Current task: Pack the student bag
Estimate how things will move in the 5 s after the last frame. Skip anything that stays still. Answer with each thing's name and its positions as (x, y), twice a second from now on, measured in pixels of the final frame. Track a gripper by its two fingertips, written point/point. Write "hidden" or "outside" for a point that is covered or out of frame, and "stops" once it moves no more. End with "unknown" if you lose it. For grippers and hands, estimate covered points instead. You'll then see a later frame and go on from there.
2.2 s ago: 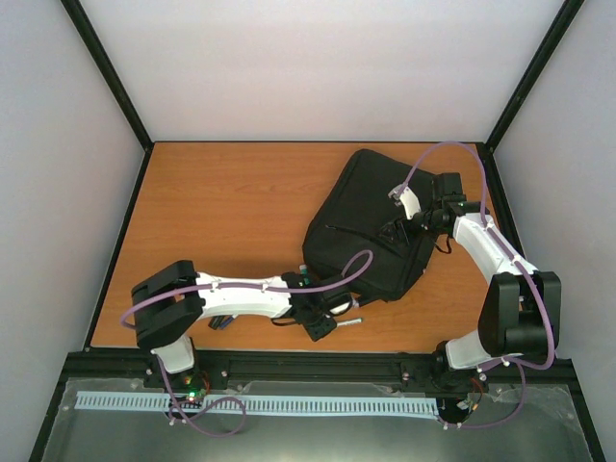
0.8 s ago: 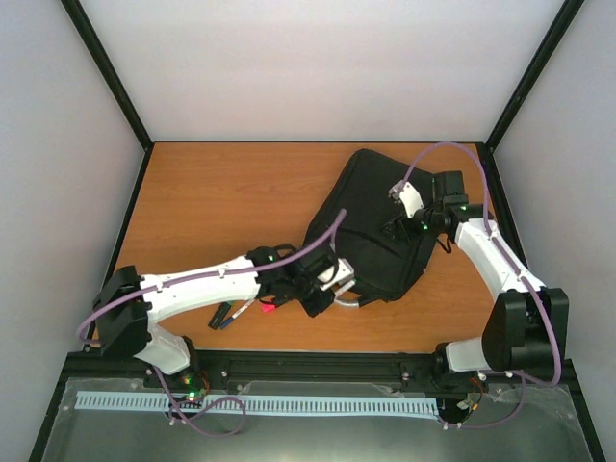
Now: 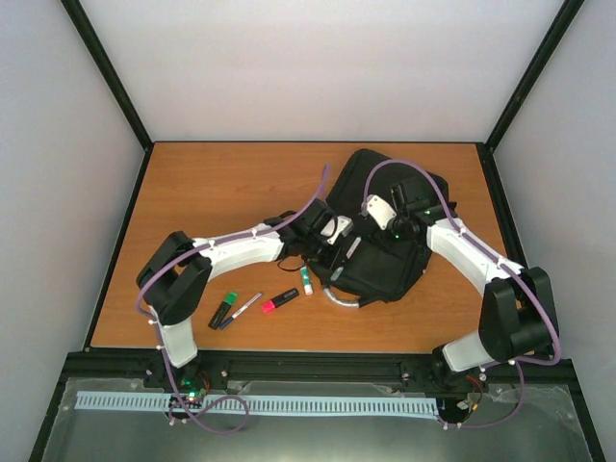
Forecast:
silver-white pen: (346, 259) (358, 251) (361, 235) (353, 232) (352, 232) hidden hidden hidden hidden hidden hidden
robot's left gripper: (344, 261)/(346, 262) (355, 253)/(358, 255) (358, 232)/(367, 235) (333, 231)/(347, 237) (338, 251)/(340, 251) (356, 226)/(357, 227) (335, 235)/(341, 237) (296, 260)/(311, 263) (289, 279)/(306, 280) (292, 279)/(305, 281) (301, 282)/(310, 285)
robot's right gripper: (371, 240)/(382, 227) (381, 226)/(381, 226) (379, 225)/(379, 225) (379, 225)/(379, 225) (378, 226)/(378, 226) (378, 226)/(378, 226) (377, 226)/(378, 226) (374, 228)/(375, 227) (370, 223)/(370, 223) (375, 227)/(375, 227) (375, 228)/(375, 227)

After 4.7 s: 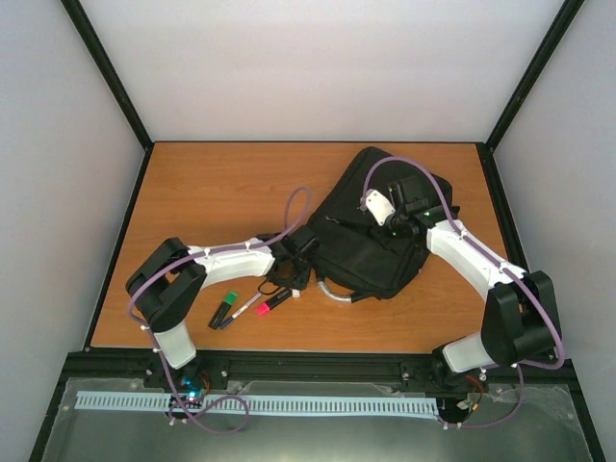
white and green glue stick: (297, 283) (308, 286) hidden hidden (324, 263) (316, 285) (338, 256) (354, 233) (359, 221) (357, 220) hidden
robot's left gripper: (291, 280)/(301, 282) (300, 284)/(313, 289) (297, 290)/(305, 294) (302, 279)/(308, 282) (320, 269)/(326, 272) (304, 299)/(310, 302) (351, 250)/(357, 253) (349, 238)/(355, 240) (346, 223)/(359, 227) (339, 236)/(344, 237) (358, 220)/(360, 220)

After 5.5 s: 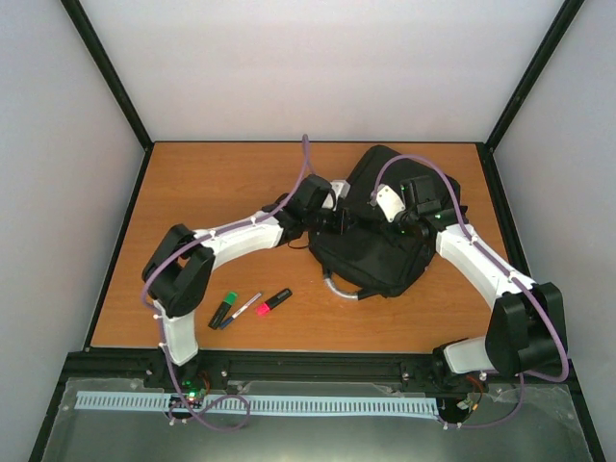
black highlighter with pink cap: (274, 302) (274, 302) (274, 302) hidden hidden hidden hidden (353, 246) (354, 236) hidden (354, 231)
robot's left gripper: (351, 222)/(359, 223) (306, 253)/(321, 257) (273, 292)/(291, 298) (261, 308)/(279, 313) (257, 313)/(273, 318) (263, 312)/(272, 314) (306, 274)/(315, 277) (345, 253)/(354, 257) (342, 244)/(350, 248) (335, 231)/(352, 238) (331, 242)/(334, 243)

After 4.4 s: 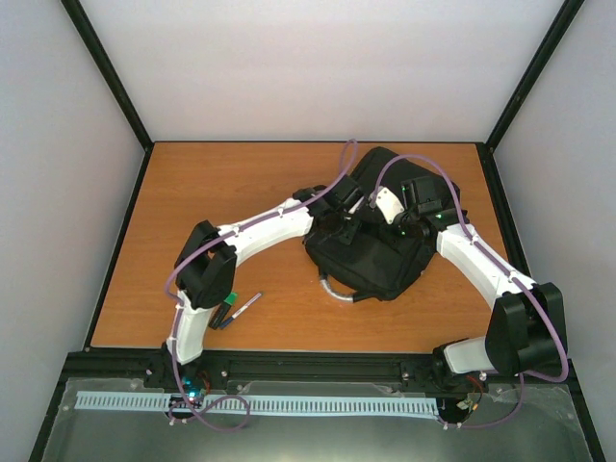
white marker with blue cap: (241, 311) (241, 311) (241, 311) (241, 311) (241, 311) (241, 311) (241, 311) (241, 311) (241, 311) (246, 315) (259, 321)
robot's left gripper: (338, 230)/(354, 237) (331, 240)/(335, 242) (331, 241)/(332, 241) (339, 227)/(341, 228) (346, 219)/(347, 220) (343, 222)/(348, 223) (279, 265)/(300, 271) (245, 295)/(270, 299) (246, 301)/(265, 305) (251, 303)/(263, 305) (264, 306)/(270, 308)

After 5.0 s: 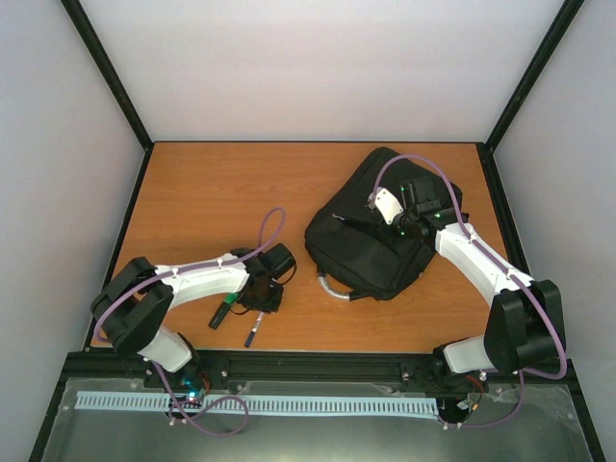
white marker with blue cap: (257, 322) (290, 301) (289, 302) (288, 303) (295, 292) (328, 259) (345, 247) (359, 230) (356, 227) stops
robot's left gripper: (263, 306)/(269, 308) (292, 286)/(300, 289) (277, 303)/(291, 308) (280, 312)/(285, 314) (287, 301)/(291, 302) (324, 260)/(327, 261) (344, 255)/(347, 256) (356, 234)/(359, 235) (345, 232)/(358, 236) (332, 241)/(337, 243) (328, 245)/(328, 245)

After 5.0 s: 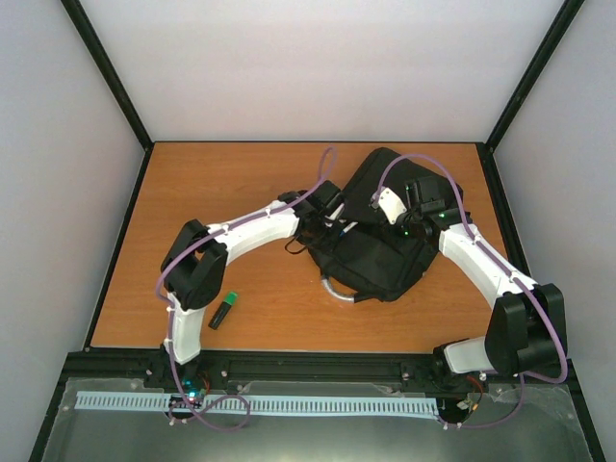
white marker with blue cap: (354, 223) hidden hidden hidden (373, 229) hidden hidden hidden hidden hidden hidden
robot's left gripper: (328, 245)/(328, 245) (341, 233)/(342, 233) (353, 226)/(353, 226) (351, 227)/(351, 227) (351, 234)/(351, 234) (361, 223)/(361, 223) (350, 231)/(357, 231) (279, 255)/(311, 260) (222, 279)/(258, 281) (211, 295)/(247, 289) (222, 304)/(253, 297)

